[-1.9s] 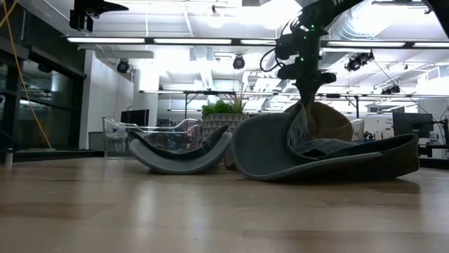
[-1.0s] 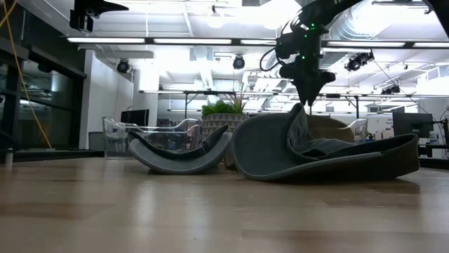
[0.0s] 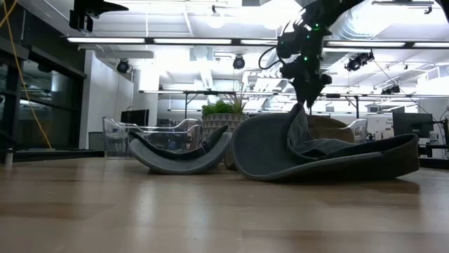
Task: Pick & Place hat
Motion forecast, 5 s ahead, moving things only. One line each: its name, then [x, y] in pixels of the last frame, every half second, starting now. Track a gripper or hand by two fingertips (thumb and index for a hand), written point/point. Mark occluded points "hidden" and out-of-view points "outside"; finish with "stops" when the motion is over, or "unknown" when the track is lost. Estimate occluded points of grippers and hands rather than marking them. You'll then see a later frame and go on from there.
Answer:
tan baseball cap: [316, 138] [317, 140] [318, 139] [320, 137] [322, 123] [322, 107] [316, 101] [320, 118] [328, 134] [331, 137] [331, 138]
clear plastic bin: [313, 141] [315, 141] [315, 141] [315, 141] [315, 141] [316, 140] [318, 140] [325, 139] stops
hand on the right: outside [438, 62]/[429, 71] [438, 65]/[428, 79] [446, 67]/[438, 78] outside outside outside outside outside outside outside
robot's right gripper: [301, 108]/[308, 108] [305, 121]/[313, 119] [311, 123]/[317, 121] [318, 122]/[319, 122] [320, 106]/[320, 106] [321, 83]/[322, 83] [318, 80]/[318, 80] [316, 97]/[316, 97] [327, 108]/[327, 108] [326, 107]/[328, 107] [321, 84]/[324, 87]

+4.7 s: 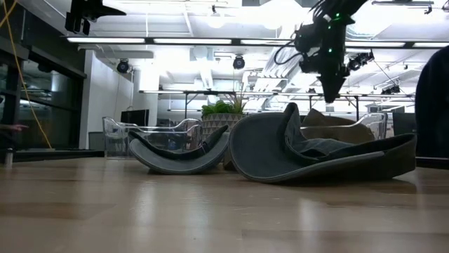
robot's left gripper: [127, 13]/outside [127, 13]/outside [126, 12]/outside [123, 16]/outside [121, 14]/outside [117, 4]/outside [110, 6]/outside [109, 7]/outside [113, 12]/outside stops
robot's right gripper: [328, 103]/[331, 103] [318, 71]/[320, 74] [310, 50]/[310, 56] [301, 38]/[299, 44] [321, 41]/[337, 53] [386, 38]/[420, 44] [406, 85]/[436, 86] [395, 87]/[378, 87] [427, 125]/[400, 118] [405, 136]/[378, 123] [404, 161]/[379, 146]

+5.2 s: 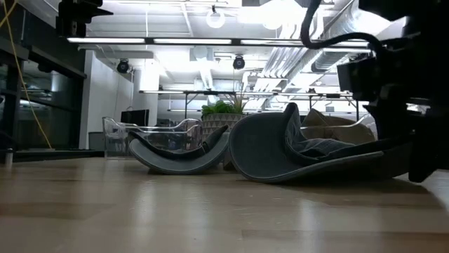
dark gray baseball cap: [316, 150] [304, 149] [297, 149] [289, 127] [275, 98] [257, 73] [232, 46] [206, 26] [193, 20] [186, 18] [180, 16]
robot's left gripper: [113, 13]/outside [112, 13]/outside [112, 17]/outside [113, 19]/outside [112, 19]/outside [115, 22]/outside [134, 22]/outside [152, 40]/[159, 17] [152, 32]/[158, 7] [151, 31]/[156, 5] [151, 34]/[157, 9]
robot's right gripper: [414, 178]/[386, 161] [367, 170]/[349, 154] [354, 165]/[353, 165] [333, 139]/[332, 138] [320, 88]/[319, 88] [295, 48]/[295, 48] [270, 32]/[270, 32] [239, 9]/[239, 9] [233, 8]/[233, 7] [226, 9]/[226, 9] [217, 3]/[217, 3]

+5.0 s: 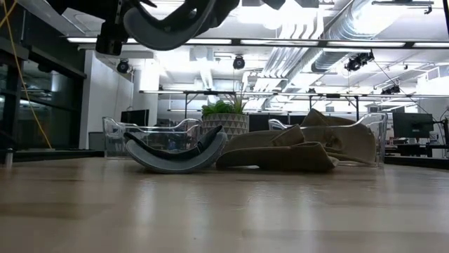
dark gray baseball cap: [180, 16] [181, 19] [181, 20] [181, 21] [179, 26] [178, 35] [175, 46] [170, 58] [161, 61] [152, 64] [144, 67]
robot's left gripper: [151, 34]/[157, 9] [154, 29]/[156, 20] [154, 23]/[154, 23] [154, 23]/[154, 23] [154, 22]/[154, 22] [154, 22]/[154, 22] [157, 30]/[157, 30] [142, 34]/[142, 34] [130, 40]/[130, 40] [119, 45]/[119, 45] [121, 49]/[121, 49]
robot's right gripper: [217, 3]/[217, 3] [218, 4]/[217, 4] [218, 4]/[217, 4] [218, 4]/[217, 2] [220, 6]/[220, 0] [240, 23]/[242, 16] [272, 44]/[280, 41] [272, 45]/[283, 45] [268, 43]/[280, 44] [283, 17]/[295, 20] [302, 10]/[312, 19]

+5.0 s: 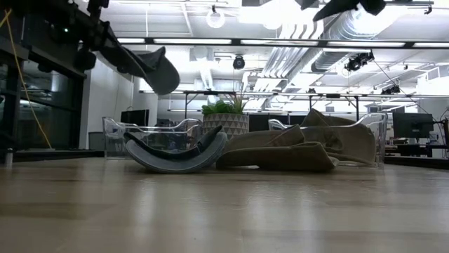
dark gray baseball cap: [144, 67] [146, 78] [149, 89] [152, 99] [153, 110] [155, 121] [156, 129] [154, 133] stops
robot's left gripper: [121, 49]/[121, 49] [116, 68]/[116, 68] [129, 80]/[129, 80] [134, 84]/[134, 84] [135, 100]/[135, 100] [145, 107]/[145, 107] [148, 111]/[148, 109] [149, 116]/[148, 103] [154, 107]/[151, 93] [156, 89]/[157, 81] [158, 88]/[158, 88]
robot's right gripper: [302, 10]/[312, 19] [300, 18]/[310, 28] [297, 24]/[306, 32] stops

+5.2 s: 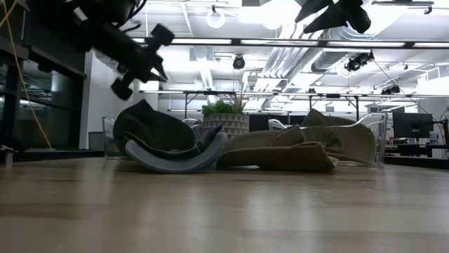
robot's left gripper: [167, 77]/[167, 77] [154, 94]/[154, 94] [155, 113]/[155, 113] [155, 122]/[155, 122] [159, 113]/[159, 113] [161, 82]/[161, 82] [157, 75]/[157, 75] [137, 84]/[137, 84] [136, 83]/[136, 83] [119, 103]/[127, 98] [109, 132]/[134, 122]

